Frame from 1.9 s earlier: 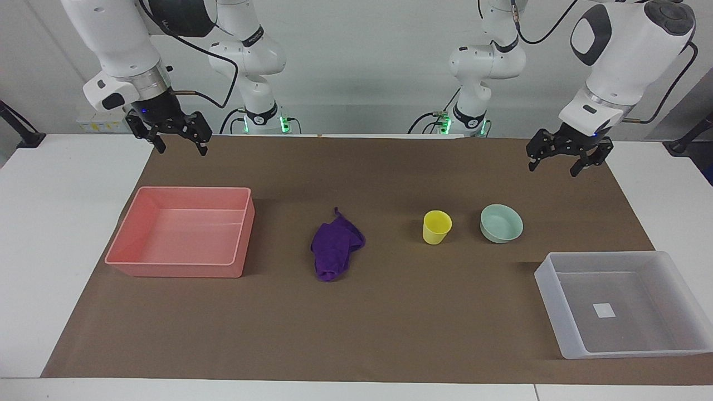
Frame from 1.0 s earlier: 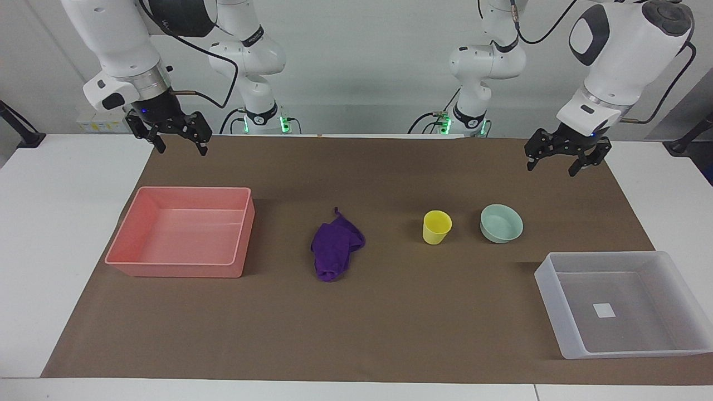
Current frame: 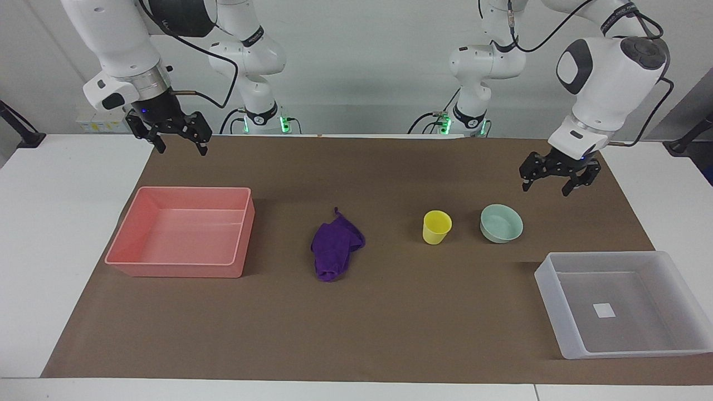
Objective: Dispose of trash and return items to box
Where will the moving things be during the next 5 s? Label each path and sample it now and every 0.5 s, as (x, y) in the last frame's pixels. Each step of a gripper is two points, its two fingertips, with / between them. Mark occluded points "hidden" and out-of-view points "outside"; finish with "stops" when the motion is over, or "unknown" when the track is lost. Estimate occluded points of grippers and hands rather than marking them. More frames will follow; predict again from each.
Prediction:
mint green bowl: (501, 223) (501, 223) (501, 223) (501, 223) (499, 223) (498, 226) (534, 239) (591, 269) (624, 298) (626, 309) (610, 311)
robot's left gripper: (527, 198)/(563, 201) (516, 215)/(549, 218) (509, 224)/(540, 226) (503, 232)/(533, 234) (514, 235)/(519, 236) (527, 234)/(528, 234) (556, 242)/(557, 242) (613, 267)/(614, 267) (648, 298)/(649, 297) (642, 309)/(643, 309) (629, 310)/(630, 310)
robot's right gripper: (164, 150)/(203, 152) (164, 150)/(203, 152) (158, 148)/(196, 151) (163, 149)/(201, 151) (176, 163)/(214, 164) (202, 164)/(240, 165) (207, 169)/(245, 168) (244, 193)/(281, 192) (280, 217)/(316, 217) (306, 235)/(339, 233) (315, 261)/(347, 258)

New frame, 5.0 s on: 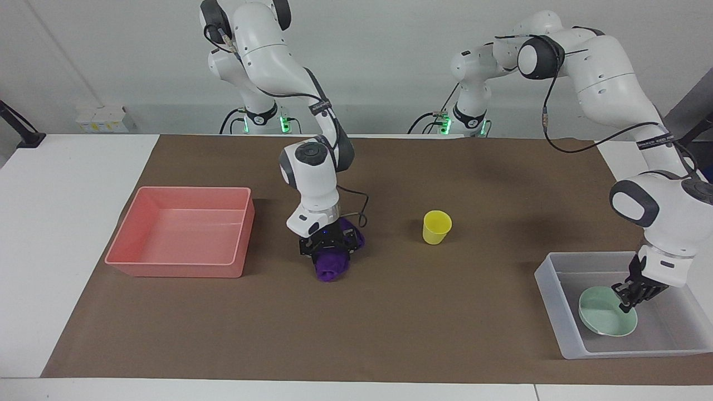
yellow cup: (437, 227) (437, 227) (437, 227) (437, 227) (437, 227) (437, 227) (437, 227) (437, 228) (463, 235) (521, 248) (566, 261)
purple cloth: (335, 247) (335, 247) (335, 248) (324, 244) (317, 242) (307, 233) (242, 184) (203, 190) (176, 219) (193, 225) (201, 230)
robot's left gripper: (627, 310)/(628, 310) (616, 307)/(624, 305) (600, 281)/(637, 279) (541, 240)/(577, 243) (478, 225)/(512, 229) (446, 222)/(478, 228) (435, 223)/(462, 229) (444, 229)/(446, 230) (480, 236)/(481, 236) (540, 249)/(541, 249) (591, 262)/(592, 262)
robot's right gripper: (315, 262)/(346, 258) (320, 263)/(339, 261) (324, 254)/(328, 254) (312, 248)/(316, 248) (309, 245)/(313, 245) (288, 208)/(293, 209) (230, 182)/(235, 182) (185, 194)/(190, 194) (166, 220)/(170, 220) (184, 226)/(189, 226) (183, 231)/(199, 232)

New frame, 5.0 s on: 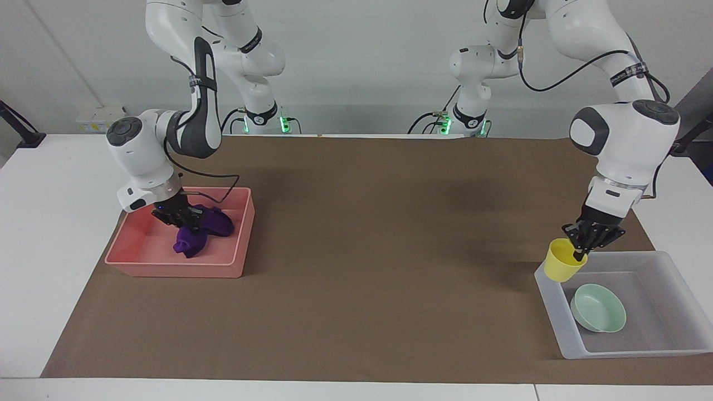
yellow cup: (564, 260) (596, 280) (598, 288) (599, 292) stops
robot's left gripper: (588, 261)/(589, 261) (621, 283)/(622, 283) (621, 288)/(621, 288) (613, 291)/(614, 291) (607, 291)/(625, 289) (589, 260)/(626, 263) (544, 220)/(583, 226) (512, 195)/(550, 200) (528, 180)/(569, 185) (536, 170)/(575, 174) (535, 170)/(574, 174)
robot's right gripper: (184, 231)/(198, 232) (169, 223)/(200, 226) (183, 207)/(217, 210) (159, 167)/(197, 172) (143, 129)/(182, 135) (145, 131)/(184, 136) (150, 133)/(189, 138) (149, 139)/(187, 144) (151, 141)/(189, 146) stops

